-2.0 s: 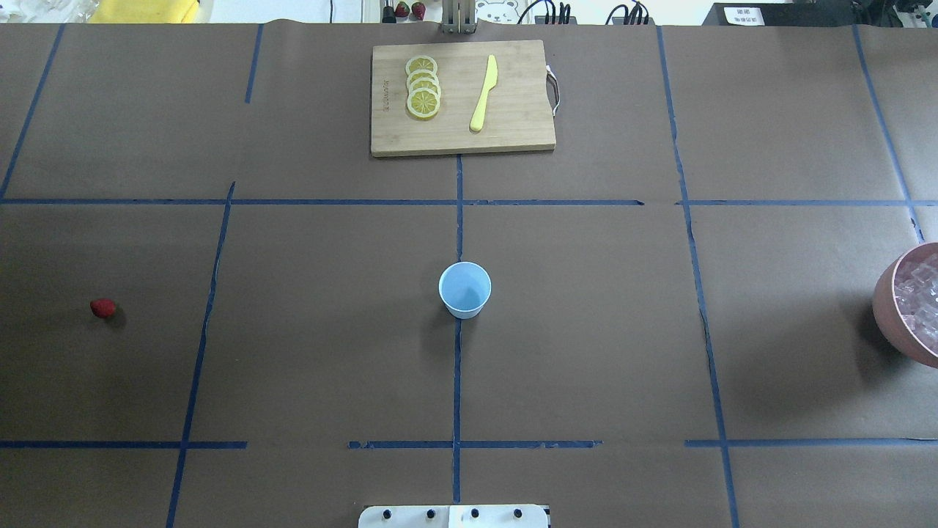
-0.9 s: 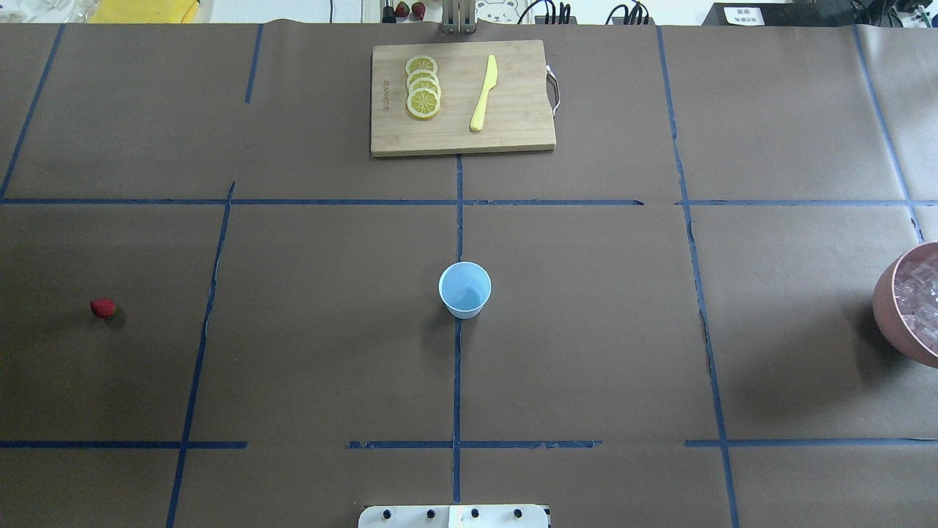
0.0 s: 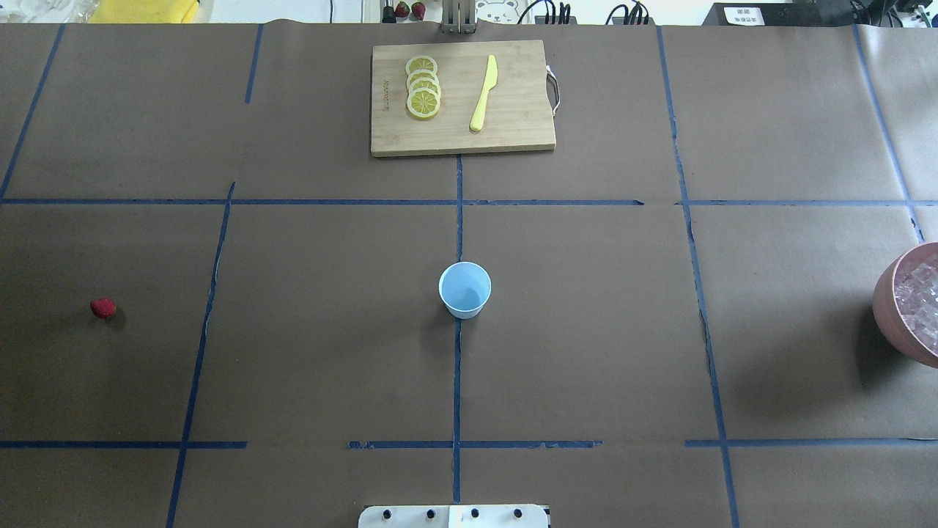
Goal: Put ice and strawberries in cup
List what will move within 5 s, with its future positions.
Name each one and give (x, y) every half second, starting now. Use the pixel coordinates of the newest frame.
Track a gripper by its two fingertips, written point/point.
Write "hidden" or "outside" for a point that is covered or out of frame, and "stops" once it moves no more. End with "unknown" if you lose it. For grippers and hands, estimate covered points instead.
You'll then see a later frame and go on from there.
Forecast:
clear ice cube: (926, 321) (926, 321) (926, 321) (926, 321) (926, 321) (927, 322) (932, 325) (911, 296) (808, 260) (600, 271) (513, 280)
right gripper: outside outside (934, 283)/(928, 305) (933, 288)/(928, 310) (930, 294)/(926, 316) (926, 302)/(923, 322) (935, 307)/(932, 323) (908, 285)/(913, 295) (797, 255)/(813, 264) (589, 266)/(605, 277) (501, 270)/(521, 284)

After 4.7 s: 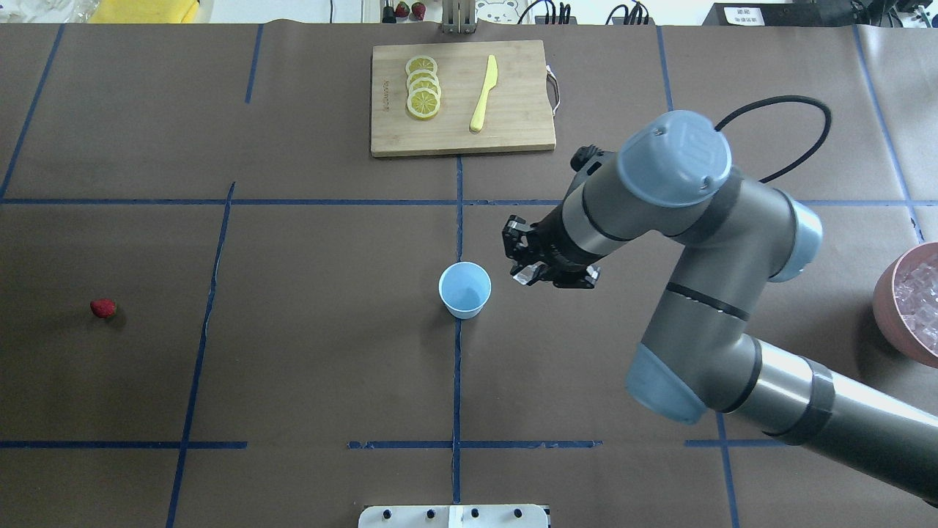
clear ice cube: (526, 274) (505, 284) (485, 293) (464, 302) stops
right gripper: (514, 270)/(531, 282) (493, 270)/(515, 285) (472, 271)/(500, 288) (451, 271)/(484, 291) (524, 237)/(562, 263) (695, 241)/(739, 258) (830, 252)/(876, 261) outside outside outside outside

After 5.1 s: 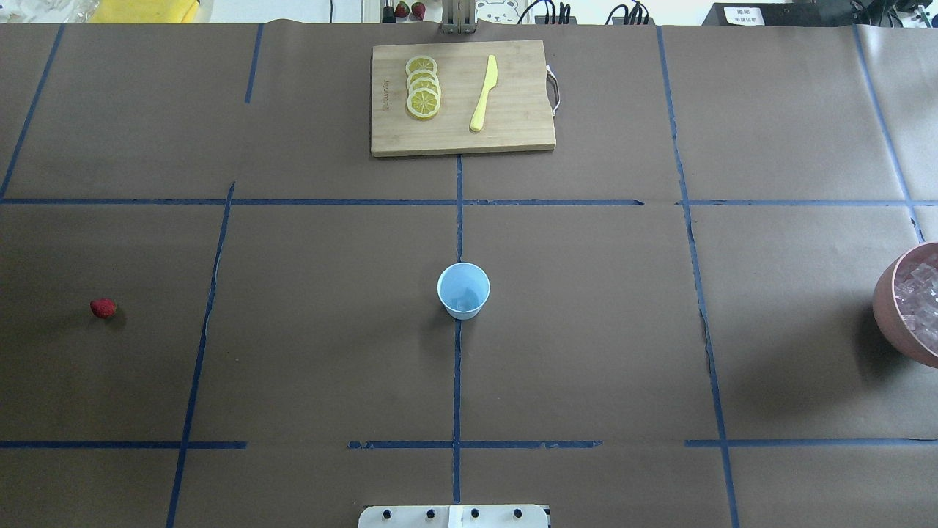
clear ice cube: hidden hidden hidden hidden hidden hidden hidden (860, 236) (725, 241) (534, 255) (474, 270)
right gripper: outside outside outside outside outside outside outside (862, 230)/(866, 243) (722, 237)/(734, 250) (524, 252)/(541, 264) (462, 265)/(479, 276)

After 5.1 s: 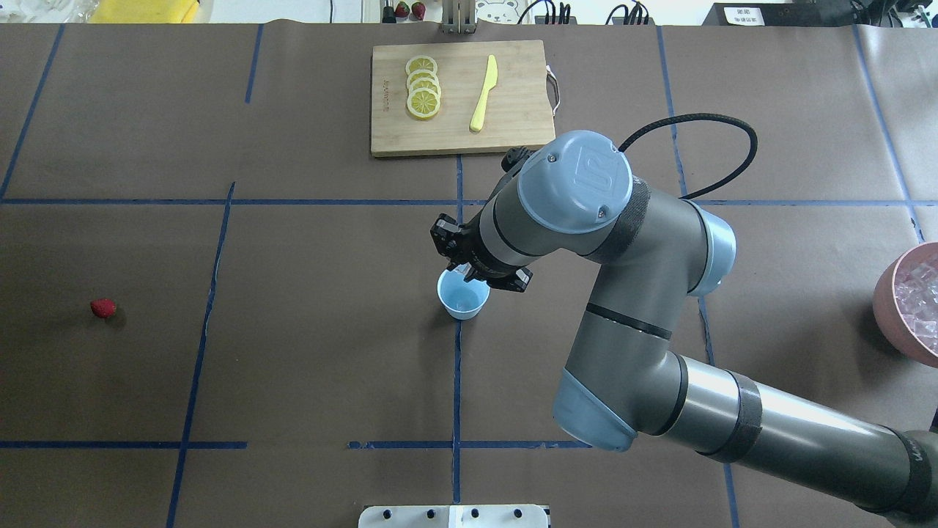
clear ice cube: (463, 273) (460, 288) stops
right gripper: (451, 267)/(467, 279) (451, 271)/(474, 286) (461, 262)/(486, 280) (584, 242)/(614, 258) (761, 244)/(799, 252) (895, 261)/(922, 258) (929, 273)/(937, 274) (932, 280)/(937, 288) (929, 283)/(936, 292) (918, 280)/(926, 291) (919, 280)/(926, 290)

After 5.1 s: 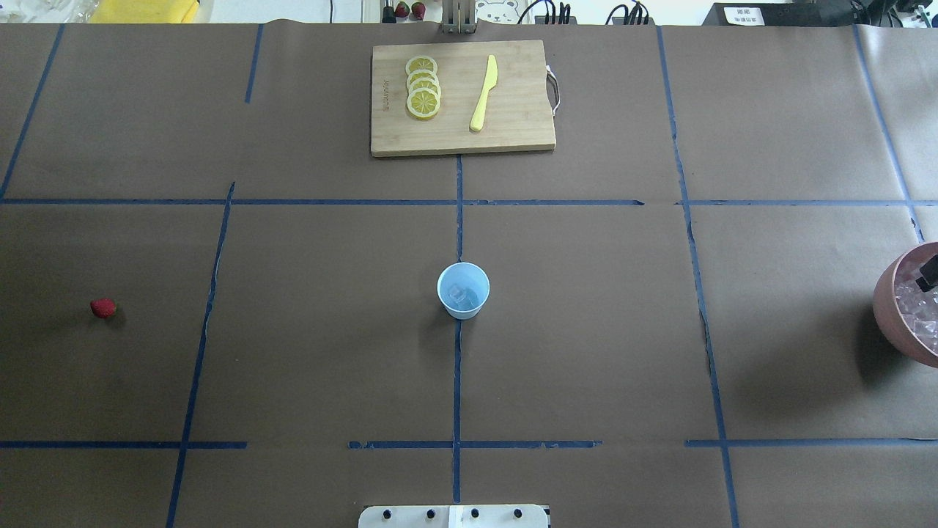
clear ice cube: (926, 290) (926, 290) (928, 290) (932, 280) (884, 251) (746, 223) (562, 240) (478, 271) (473, 284) (468, 297) (467, 298)
right gripper: (919, 280)/(926, 290) (923, 283)/(930, 293) (926, 285)/(933, 295) (929, 273)/(936, 283) (878, 245)/(892, 254) (732, 217)/(753, 228) (549, 234)/(570, 249) (465, 261)/(488, 277) (461, 255)/(494, 279) (456, 248)/(501, 280) (539, 213)/(597, 254)

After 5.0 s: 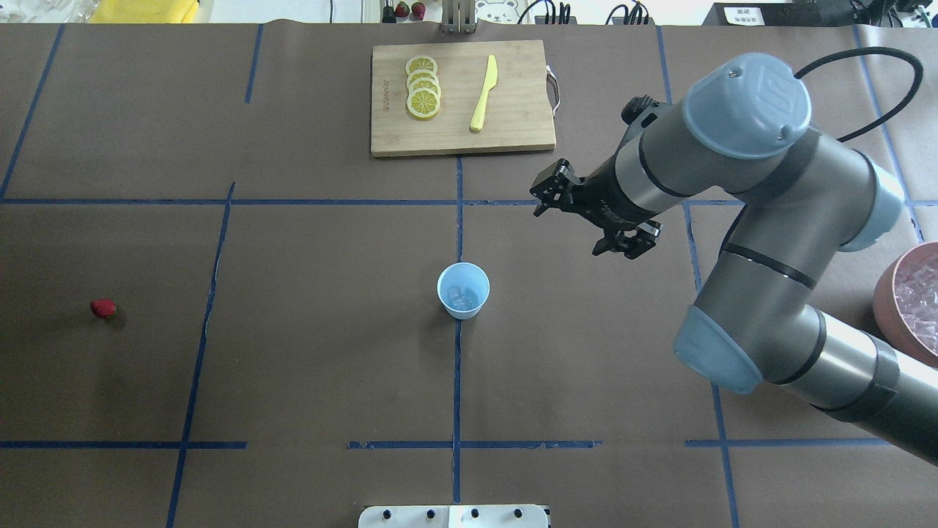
red strawberry: (104, 308) (104, 308) (104, 308) (104, 308) (104, 308) hidden hidden (233, 273) (366, 308) (454, 301) (467, 284)
left gripper: outside (88, 287)/(84, 270) (97, 294)/(93, 277) (106, 302)/(103, 285) (116, 309)/(113, 293) (114, 313)/(114, 299) (138, 301)/(140, 289) (227, 279)/(230, 268) (373, 312)/(378, 299) (461, 306)/(466, 292) (475, 287)/(479, 274)
right gripper: (536, 213)/(595, 254) (564, 217)/(623, 255) (567, 218)/(627, 256) (567, 220)/(627, 257) (567, 221)/(627, 258) (567, 221)/(627, 259) (577, 221)/(637, 259) (616, 228)/(677, 261) (681, 227)/(744, 255) (695, 227)/(757, 254) (696, 230)/(759, 256)

